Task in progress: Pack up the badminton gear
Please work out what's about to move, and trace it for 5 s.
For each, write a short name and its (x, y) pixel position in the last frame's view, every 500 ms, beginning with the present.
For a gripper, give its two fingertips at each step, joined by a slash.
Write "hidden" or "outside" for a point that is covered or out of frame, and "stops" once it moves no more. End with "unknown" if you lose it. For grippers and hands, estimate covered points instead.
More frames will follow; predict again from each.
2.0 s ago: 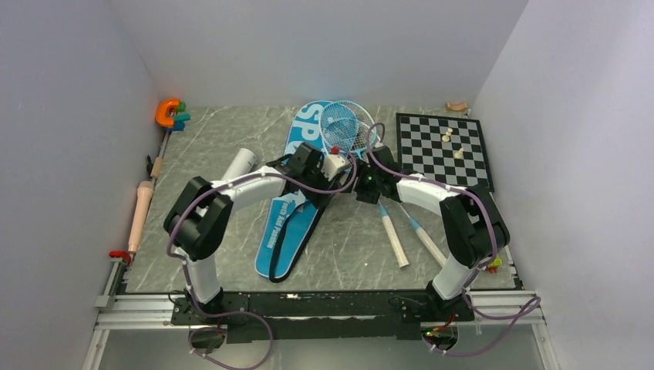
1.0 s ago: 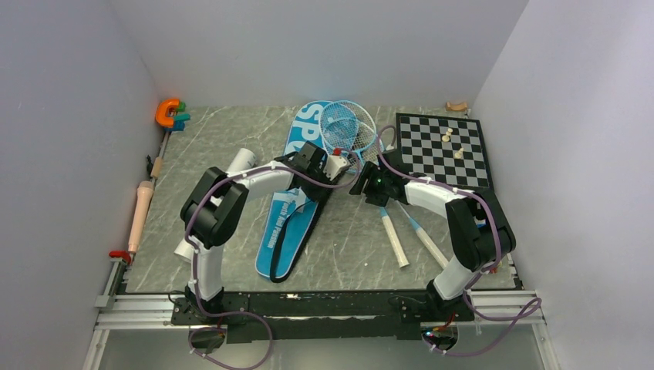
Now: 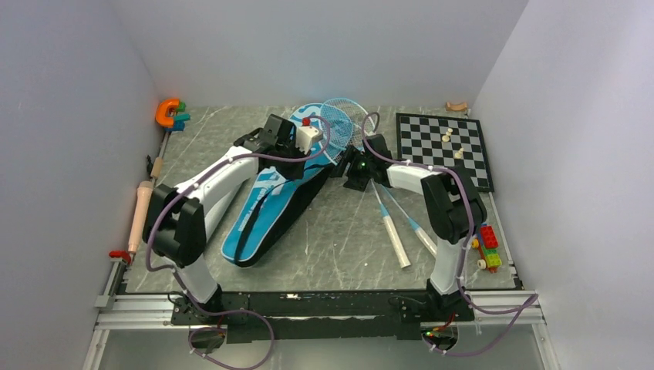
blue racket bag: (287, 184) (271, 185) (272, 186) (272, 187) stops
blue badminton racket: (368, 180) (376, 180) (378, 180) (379, 180) (383, 177) stops
robot's left gripper: (303, 177)/(303, 177) (293, 179)/(293, 179) (295, 185)/(295, 185) (291, 178)/(297, 183) (300, 170)/(312, 184) (299, 182)/(311, 196) (307, 182)/(315, 190) (310, 178)/(310, 178) (303, 161)/(314, 170) (304, 169)/(319, 180) (313, 166)/(320, 171)
robot's right gripper: (330, 175)/(344, 184) (323, 160)/(335, 170) (318, 163)/(326, 171) (322, 167)/(322, 167) (318, 160)/(318, 160) (316, 163)/(316, 163) stops

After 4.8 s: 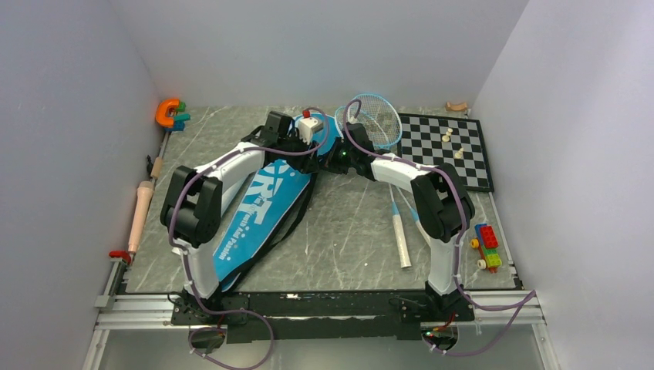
blue racket bag: (272, 192) (271, 192) (271, 191) (273, 189) (273, 189) (272, 189) (273, 189) (273, 188) (273, 186) (280, 180) (285, 177)
robot's left gripper: (312, 164)/(319, 170) (317, 169)/(318, 170) (312, 159)/(312, 159) (292, 143)/(295, 145) (275, 150)/(289, 162) (281, 199)/(291, 215) (277, 203)/(285, 221) (275, 203)/(279, 211) (275, 203)/(275, 203) (273, 173)/(273, 173) (279, 173)/(279, 173)
robot's right gripper: (319, 166)/(319, 166) (318, 165)/(318, 165) (316, 166)/(316, 166) (315, 165)/(315, 165) (316, 165)/(316, 165) (316, 161)/(316, 161) (317, 161)/(317, 161) (317, 160)/(317, 160) (317, 159)/(320, 160) (319, 153)/(338, 161) (372, 150)/(389, 156)

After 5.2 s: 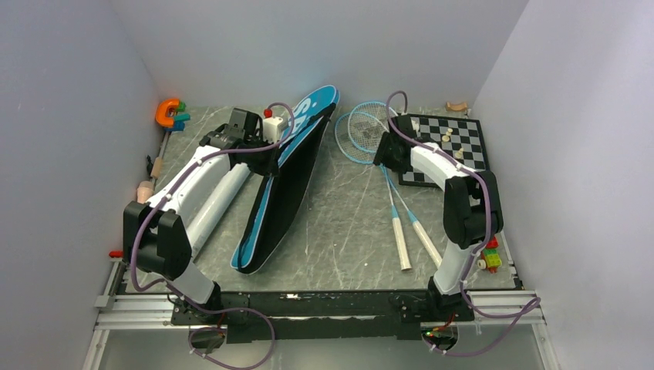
blue racket bag: (285, 178) (285, 178) (285, 178) (286, 178) (287, 178) (288, 178) (289, 178) (291, 180) (293, 184) (293, 189) (292, 192)
blue badminton racket: (386, 181) (385, 181) (378, 180) (373, 187) (368, 212) (354, 236) (359, 250) (353, 252) (331, 230) (320, 199) (312, 195)
robot's left gripper: (280, 174)/(280, 174) (279, 174)/(279, 174) (279, 175)/(279, 175) (281, 180)/(281, 180) (284, 178)/(284, 178) (285, 178)/(285, 178) (285, 178)/(285, 178) (294, 181)/(294, 181) (298, 185)/(298, 185) (298, 189)/(298, 189) (297, 191)/(297, 191)
robot's right gripper: (378, 164)/(393, 170) (383, 187)/(394, 191) (380, 189)/(380, 189) (368, 193)/(368, 193) (373, 223)/(373, 223) (358, 249)/(358, 249) (368, 267)/(368, 267) (358, 265)/(358, 265) (331, 240)/(331, 240) (320, 203)/(320, 203) (303, 189)/(312, 192)

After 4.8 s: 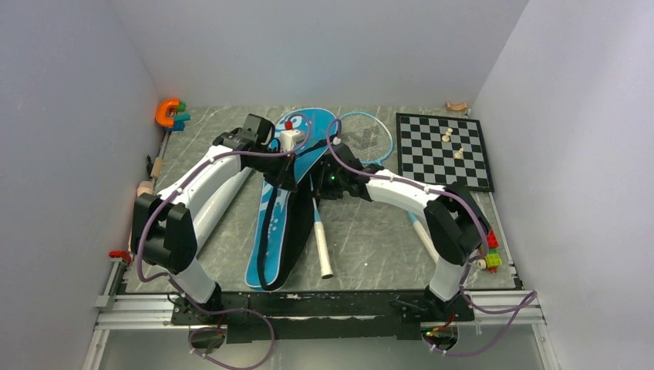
blue badminton racket: (314, 192) (309, 201) (308, 201) (306, 205) (304, 208) (304, 210) (304, 210) (304, 210) (304, 210) (303, 207) (302, 203)
blue badminton racket: (392, 187) (392, 187) (392, 187) (392, 187) (392, 187) (391, 187) (383, 189) (371, 191) (368, 192) (369, 206) (373, 228)
robot's right gripper: (313, 194)/(314, 194) (308, 180)/(321, 185) (377, 165)/(394, 170) (390, 178)/(405, 181) (392, 183)/(405, 187) (393, 195)/(408, 200) (390, 200)/(396, 202) (367, 204)/(373, 206) (365, 188)/(371, 190) (364, 194)/(364, 194) (375, 221)/(375, 221)

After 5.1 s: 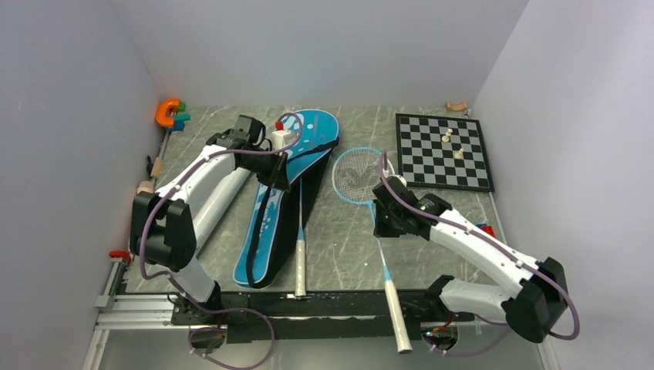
blue racket bag: (287, 191) (287, 190) (287, 189) (287, 189) (286, 190) (285, 191) (284, 192) (285, 193) (292, 196) (300, 199) (304, 201)
blue badminton racket: (377, 240) (368, 258) (354, 261) (334, 244) (314, 216) (307, 204) (306, 204) (305, 204) (308, 205) (311, 207) (313, 209)
robot's left gripper: (290, 190)/(290, 190) (291, 187)/(291, 187) (291, 187)/(291, 187) (291, 186)/(291, 186) (290, 189)/(290, 189) (290, 191)/(290, 191) (289, 192)/(289, 192) (289, 193)/(289, 193) (289, 197)/(289, 197) (293, 191)/(296, 194) (304, 201)/(314, 215)
robot's right gripper: (377, 232)/(377, 232) (365, 252)/(365, 252) (357, 253)/(357, 253) (324, 240)/(324, 240) (311, 211)/(311, 211) (296, 195)/(304, 196) (314, 192)/(327, 196) (310, 192)/(320, 196) (310, 194)/(310, 194) (318, 183)/(318, 183) (322, 191)/(322, 191)

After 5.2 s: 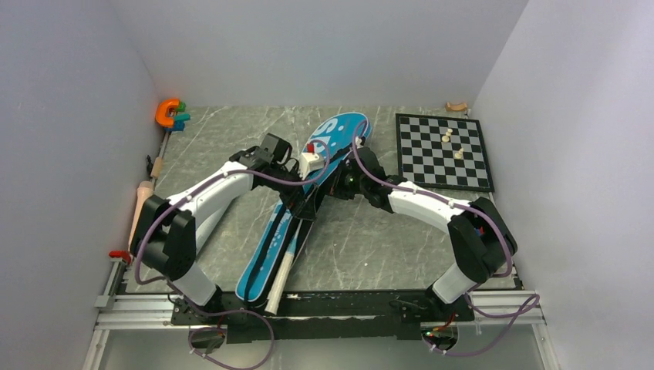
robot's left gripper: (307, 202)/(317, 219) (310, 202)/(320, 222) (312, 202)/(323, 225) (315, 196)/(327, 219) (315, 193)/(327, 212) (315, 201)/(315, 201) (311, 201)/(311, 201) (308, 204)/(309, 204) stops
robot's right gripper: (321, 190)/(321, 190) (320, 189)/(320, 189) (321, 191)/(321, 191) (321, 187)/(321, 187) (319, 184)/(319, 184) (321, 186)/(322, 187) (357, 150)/(365, 157) (359, 158)/(368, 163) (358, 155)/(362, 157) (363, 159)/(369, 162) (361, 161)/(369, 166)

